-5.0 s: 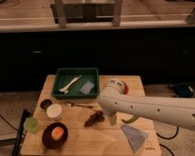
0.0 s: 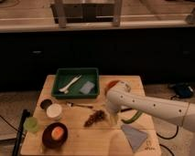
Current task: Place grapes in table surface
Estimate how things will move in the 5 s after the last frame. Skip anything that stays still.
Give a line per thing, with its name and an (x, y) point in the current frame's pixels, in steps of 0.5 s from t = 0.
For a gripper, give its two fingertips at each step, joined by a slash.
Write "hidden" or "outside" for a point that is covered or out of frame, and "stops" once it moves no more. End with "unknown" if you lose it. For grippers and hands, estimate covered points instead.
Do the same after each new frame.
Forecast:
robot's right gripper: (113, 125)/(103, 108) (113, 125)/(102, 108) (113, 125)/(101, 108) (113, 125)/(101, 109) (113, 125)/(100, 109) (113, 125)/(99, 109) stops

